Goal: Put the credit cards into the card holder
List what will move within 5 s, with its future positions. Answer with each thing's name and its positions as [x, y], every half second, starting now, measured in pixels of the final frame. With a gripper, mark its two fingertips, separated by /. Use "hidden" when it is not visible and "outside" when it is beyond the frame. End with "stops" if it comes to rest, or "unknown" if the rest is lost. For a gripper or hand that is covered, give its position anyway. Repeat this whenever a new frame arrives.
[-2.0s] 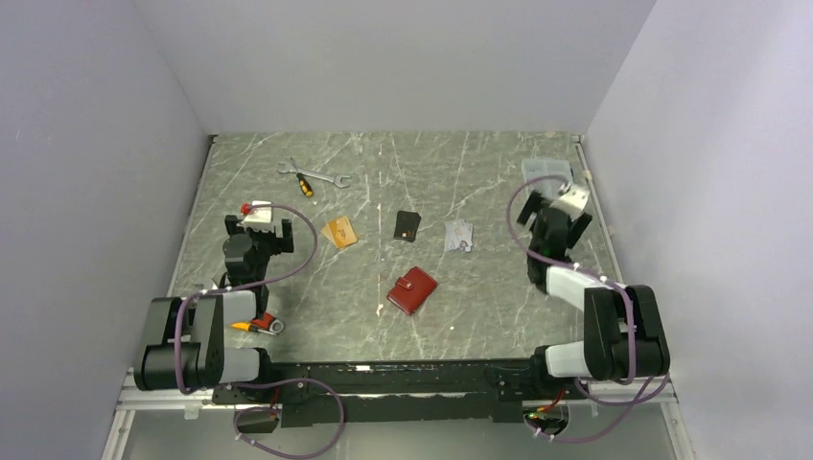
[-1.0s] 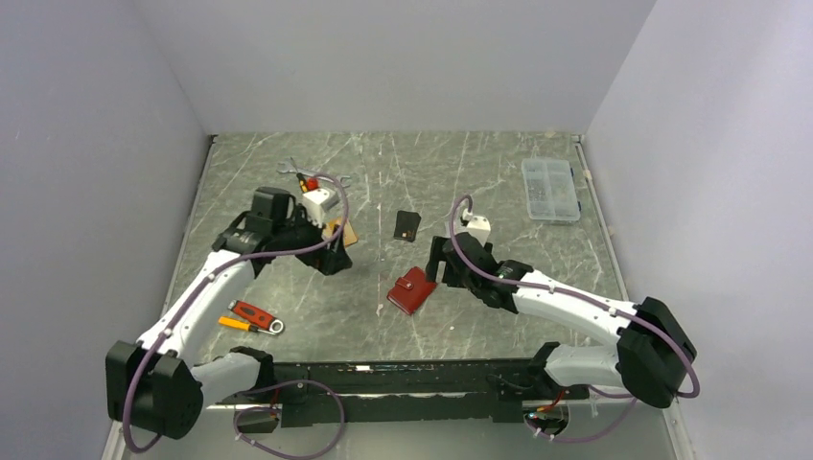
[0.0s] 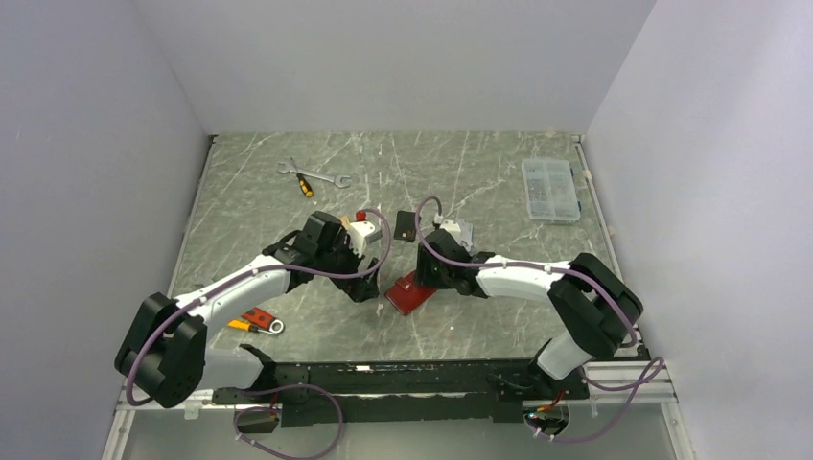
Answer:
red card holder: [410, 292] [408, 309] [406, 325] [406, 326] [400, 329] [407, 324] [415, 319] [408, 315] [408, 313] [404, 280] [393, 243]
robot's left gripper: [358, 272]/[378, 294] [358, 273]/[378, 294] [355, 260]/[372, 283] [336, 256]/[353, 279] [328, 258]/[345, 282] [330, 256]/[348, 278] [361, 293]/[379, 304] [384, 304]/[403, 311] [397, 304]/[404, 307] [402, 280]/[403, 280] [386, 238]/[387, 238]
robot's right gripper: [416, 278]/[430, 279] [427, 315]/[427, 315] [413, 287]/[440, 281] [403, 313]/[420, 297] [405, 320]/[415, 311] [425, 323]/[425, 323] [435, 319]/[435, 320] [425, 316]/[425, 316] [425, 315]/[425, 315] [425, 294]/[444, 297] [389, 242]/[420, 233]

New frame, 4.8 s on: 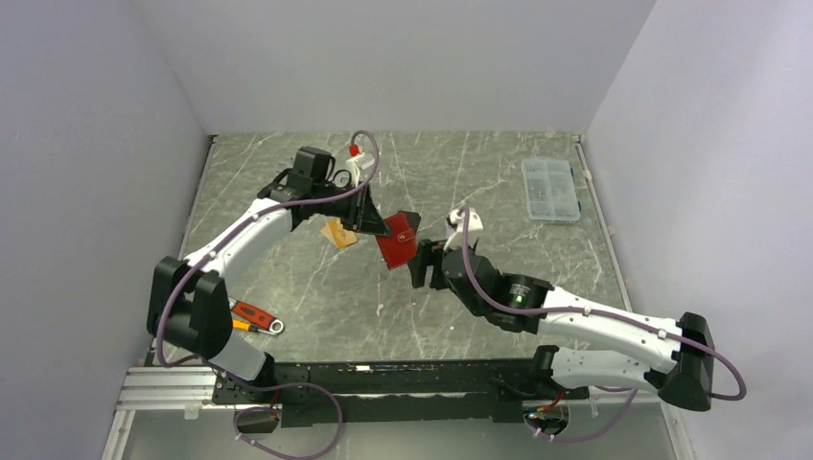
red card holder: [399, 239] [385, 248] hidden [383, 246] [385, 250] [383, 251] [382, 249] [384, 245] [382, 249] [385, 262] [400, 287]
robot's left gripper: [390, 233]/[391, 234] [379, 239]/[380, 239] [378, 243]/[379, 243] [377, 240]/[378, 240] [376, 244]/[377, 244] [375, 245]/[375, 245] [373, 245]/[374, 245] [373, 242]/[374, 241] [373, 243]/[374, 243] [375, 252]/[376, 252] [398, 282]/[399, 282]
robot's right gripper: [410, 259]/[441, 254] [385, 253]/[412, 242] [386, 253]/[401, 245] [391, 245]/[392, 244] [416, 228]/[417, 228] [404, 248]/[434, 239] [380, 261]/[409, 245] [385, 245]/[388, 243] [396, 232]/[397, 232] [411, 233]/[414, 233] [440, 268]/[461, 267]

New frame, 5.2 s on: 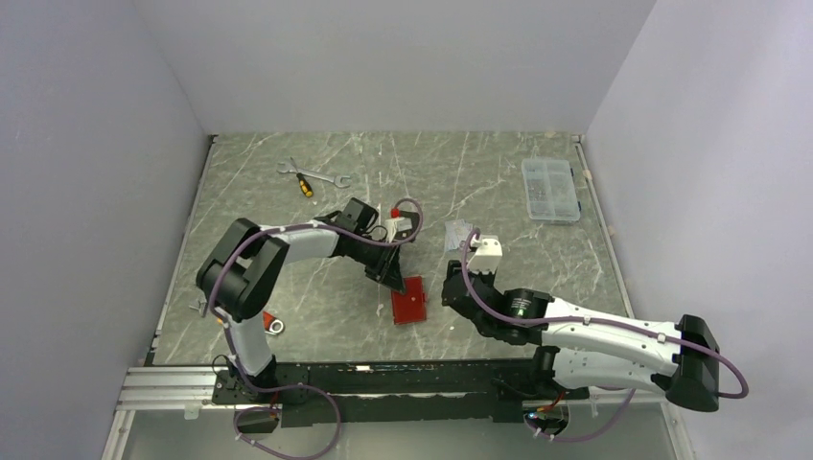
orange credit card: hidden [342, 231] [342, 231] [342, 231] [342, 231] [342, 231] [342, 233] [343, 236] [346, 241] [349, 247] [351, 250]
orange credit card: hidden [339, 233] hidden [339, 233] [339, 233] [339, 233] [340, 233] [341, 235] [344, 241] [347, 246] [349, 249]
orange credit card: hidden [337, 234] hidden [337, 234] [337, 234] [337, 234] [338, 234] [340, 237] [342, 241] [344, 246] [346, 249]
robot's left gripper: [403, 290]/[405, 291] [384, 262]/[398, 276] [349, 237]/[365, 261] [300, 218]/[322, 229] [296, 204]/[317, 217] [300, 200]/[319, 216] [254, 195]/[276, 202] [242, 202]/[264, 208] [242, 206]/[263, 211] [254, 216]/[275, 224] [293, 221]/[310, 238]
robot's right gripper: [446, 281]/[467, 281] [440, 282]/[466, 283] [409, 278]/[438, 274] [372, 232]/[394, 230] [354, 217]/[370, 220] [341, 206]/[356, 209] [325, 217]/[348, 210] [328, 221]/[348, 213] [332, 232]/[349, 224] [334, 239]/[357, 230] [358, 228]/[380, 228]

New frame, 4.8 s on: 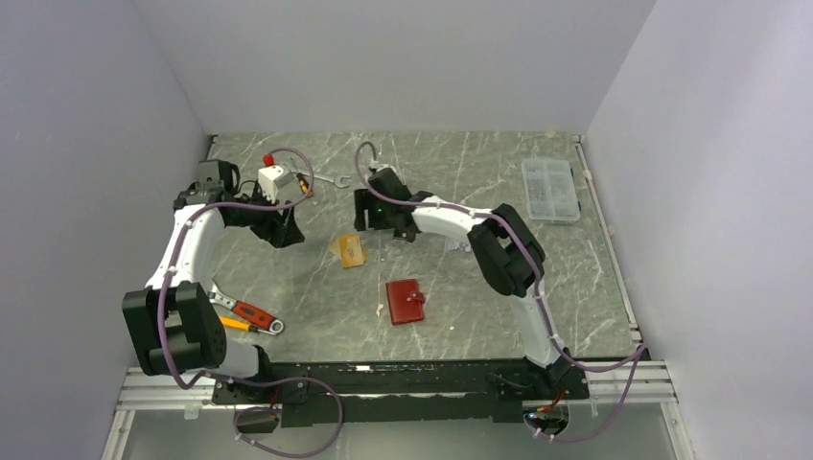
robot's left gripper: [285, 222]/[303, 237] [317, 223]/[329, 245] [329, 224]/[340, 248] [331, 224]/[340, 248] [337, 225]/[346, 250] [341, 222]/[349, 247] [347, 225]/[354, 251] [336, 219]/[345, 245] [340, 219]/[347, 244] [339, 223]/[348, 247] [328, 232]/[348, 240]
robot's right gripper: [356, 227]/[379, 225] [351, 233]/[369, 235] [353, 239]/[367, 242] [354, 242]/[365, 246] [355, 242]/[365, 246] [355, 244]/[365, 248] [358, 244]/[366, 248] [359, 244]/[366, 248] [358, 242]/[368, 247] stops

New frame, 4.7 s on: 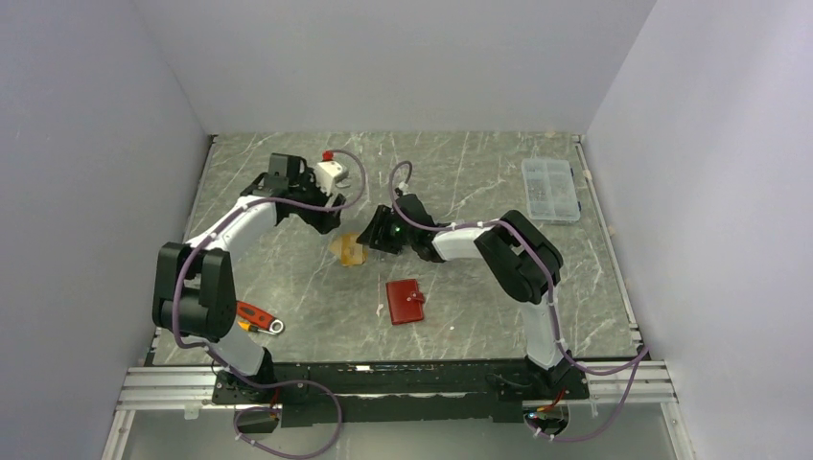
robot's left gripper: [322, 207]/[341, 225] [332, 245]/[351, 248] [339, 244]/[352, 245] [341, 247]/[343, 247] [341, 245]/[348, 245] [346, 248]/[354, 247] [349, 249]/[351, 249] [335, 243]/[352, 241] [343, 248]/[355, 243] [345, 241]/[347, 240] [333, 239]/[335, 238]
robot's right gripper: [359, 240]/[371, 245] [367, 242]/[375, 244] [367, 242]/[375, 244] [364, 241]/[375, 244] [363, 241]/[373, 244] [358, 241]/[367, 244] [363, 243]/[367, 245] [368, 243]/[368, 243] [360, 235]/[360, 235] [355, 229]/[356, 230] [353, 236]/[354, 236]

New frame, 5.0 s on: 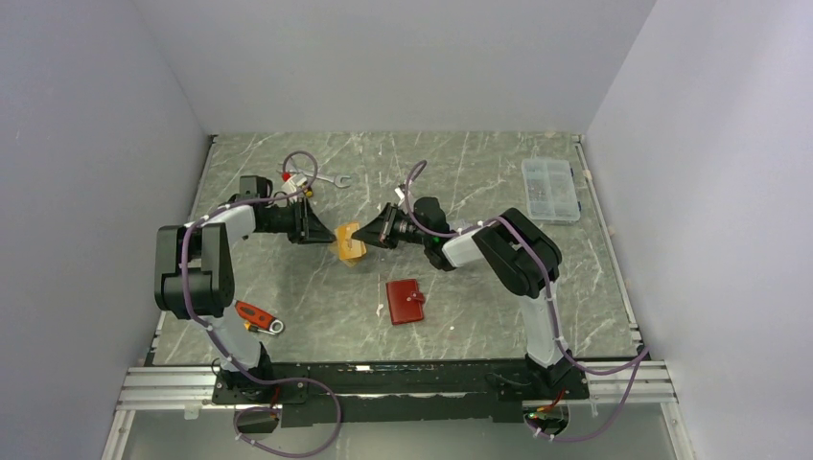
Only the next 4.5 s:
orange credit card: [349, 240] [347, 238] [345, 236] [341, 233] [340, 233] [340, 233] [333, 229] [328, 226] stops

